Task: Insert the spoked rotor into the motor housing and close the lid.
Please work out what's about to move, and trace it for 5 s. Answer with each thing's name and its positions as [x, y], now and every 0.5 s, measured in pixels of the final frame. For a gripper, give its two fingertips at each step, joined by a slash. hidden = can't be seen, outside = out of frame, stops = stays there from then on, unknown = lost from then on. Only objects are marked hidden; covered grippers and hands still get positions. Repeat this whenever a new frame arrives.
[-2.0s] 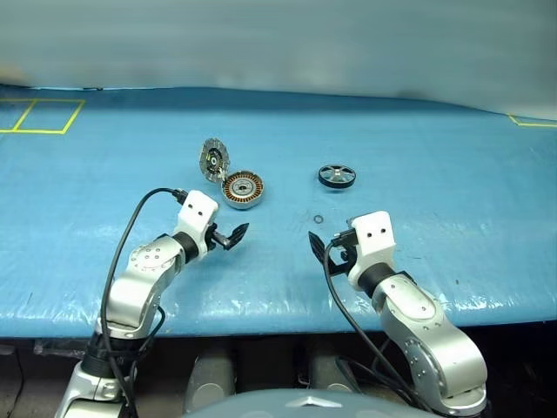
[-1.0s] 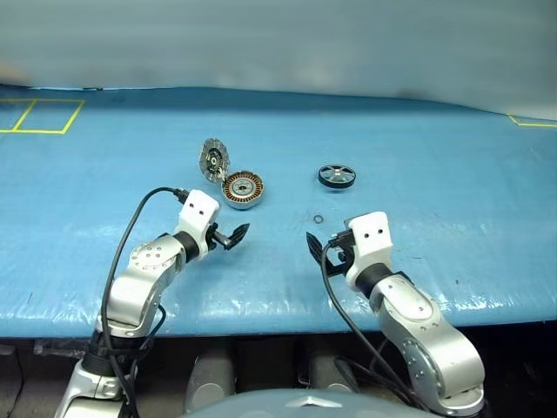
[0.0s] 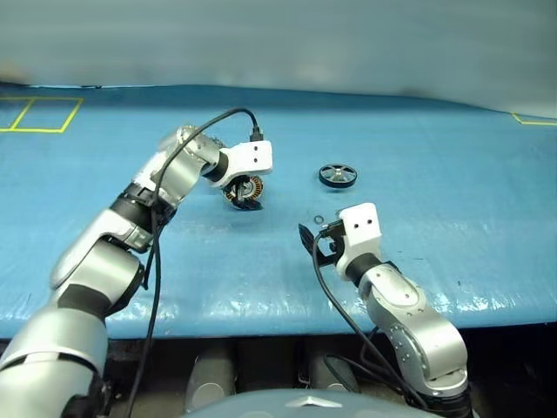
round motor housing with copper coils: [243, 190] [243, 190] [243, 190] [243, 190] [243, 190] [243, 190] [249, 192] [249, 199] [258, 226] [260, 232] [263, 234]
round gray motor lid: [214, 160] hidden hidden hidden hidden hidden hidden hidden [238, 187] [241, 191] [241, 194]
left gripper: [263, 208]/[257, 172] [243, 209]/[248, 177] [240, 210]/[249, 178] [239, 211]/[250, 179] [236, 214]/[249, 179] [234, 218]/[249, 183] [245, 210]/[252, 192] [241, 217]/[253, 200] [246, 249]/[259, 231] [243, 255]/[263, 232] [258, 265]/[282, 225]

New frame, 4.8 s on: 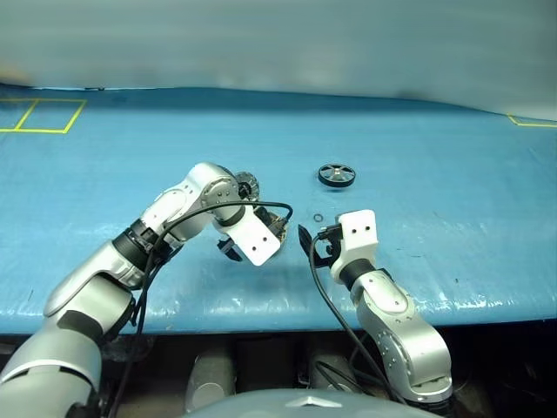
small dark washer: [319, 219] [319, 219] hidden hidden hidden hidden [276, 212] [258, 228] [258, 231] stops
left gripper: [242, 260]/[276, 223] [281, 272]/[292, 228] [303, 276]/[288, 234] [287, 259]/[258, 226] [272, 252]/[241, 223] [268, 254]/[238, 226] [265, 257]/[235, 231] [252, 262]/[223, 236] stops
right gripper: [298, 225]/[339, 216] [309, 223]/[348, 215] [311, 218]/[346, 212] [311, 216]/[334, 213] [314, 217]/[324, 216] [323, 226]/[329, 225] [296, 220]/[300, 218] [257, 229]/[260, 226] [257, 232]/[260, 229] stops

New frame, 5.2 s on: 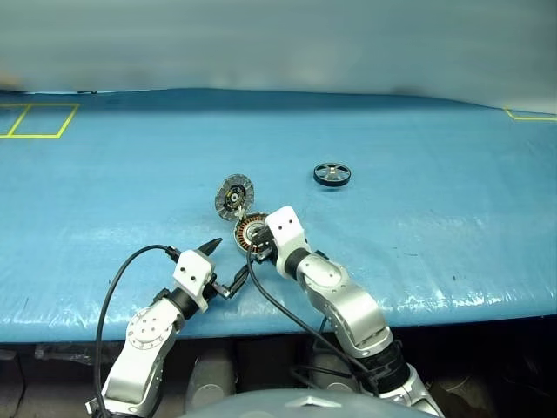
right gripper: [255, 234]/[259, 231] [251, 226]/[263, 209] [273, 213]/[288, 195] [331, 177]/[345, 157] [333, 173]/[348, 154] [328, 177]/[340, 161] [327, 180]/[334, 168] [332, 184]/[337, 175] [331, 188]/[336, 180] [331, 192]/[336, 184] [332, 193]/[337, 187]

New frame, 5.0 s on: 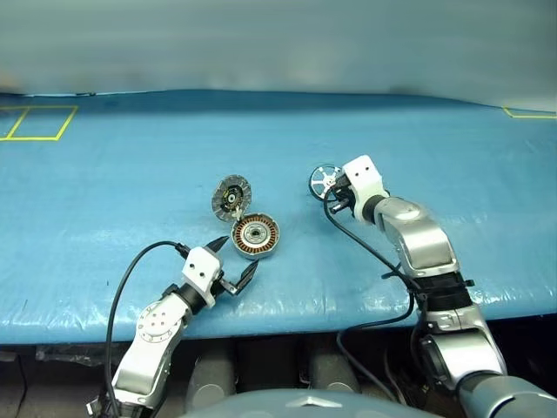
spoked rotor: [328, 183] [316, 194] [312, 208] [315, 219] [311, 214] [276, 207] [266, 212] [268, 223] [261, 227] stops
left gripper: [259, 259]/[229, 236] [257, 257]/[227, 233] [259, 256]/[229, 233] [259, 256]/[230, 232] [259, 255]/[230, 230] [261, 254]/[232, 228] [263, 258]/[234, 231] [256, 266]/[227, 242] stops
right gripper: [332, 193]/[337, 187] [322, 207]/[328, 201] [314, 221]/[319, 216] [316, 232]/[321, 226] [316, 227]/[320, 222] [282, 219]/[287, 213] [273, 223]/[278, 218] [275, 233]/[280, 228] [269, 235]/[274, 229] stops

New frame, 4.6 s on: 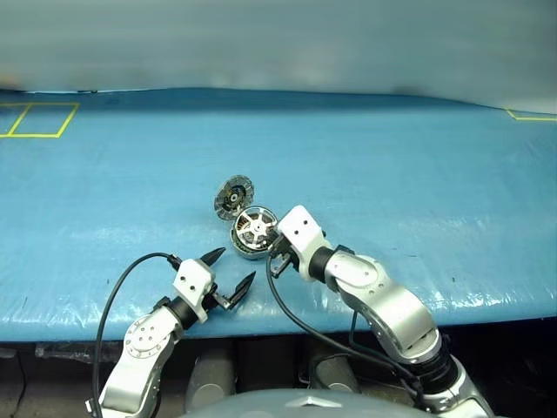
round gray motor lid: [234, 198] [234, 197] [233, 197] [239, 199] [239, 199] [239, 199] [239, 199] [239, 199] [242, 200] [255, 205] [263, 217]
left gripper: [256, 271]/[226, 247] [256, 270]/[226, 246] [256, 268]/[225, 245] [256, 267]/[226, 244] [256, 266]/[226, 243] [215, 235]/[179, 221] [167, 187]/[162, 187] [200, 180]/[198, 179] [231, 177]/[230, 175] [256, 179]/[255, 177] [276, 202]/[274, 199]
right gripper: [265, 233]/[271, 227] [266, 233]/[271, 227] [266, 233]/[272, 227] [268, 237]/[272, 226] [267, 233]/[268, 217] [282, 227]/[278, 214] [292, 231]/[294, 227] [298, 246]/[301, 244] stops

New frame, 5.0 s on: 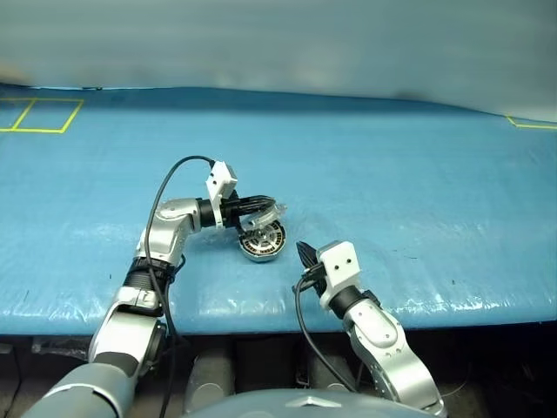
round gray motor lid: [263, 217] [263, 222] [263, 226] [264, 230] [264, 230] [264, 230] [262, 232] [262, 232] [261, 233] stops
left gripper: [276, 202]/[274, 199] [262, 209]/[260, 206] [249, 215]/[246, 212] [233, 228]/[231, 226] [235, 234]/[232, 232] [236, 239]/[234, 237] [237, 240]/[234, 239] [238, 239]/[235, 238] [238, 239]/[235, 238] [233, 240]/[231, 238] [228, 240]/[225, 239]
right gripper: [296, 243]/[299, 241] [286, 236]/[289, 234] [277, 229]/[279, 227] [264, 225]/[266, 223] [259, 228]/[261, 226] [253, 231]/[256, 228] [248, 235]/[251, 233] [249, 237]/[252, 234] [250, 234]/[252, 232] [248, 235]/[250, 232] [245, 235]/[247, 232]

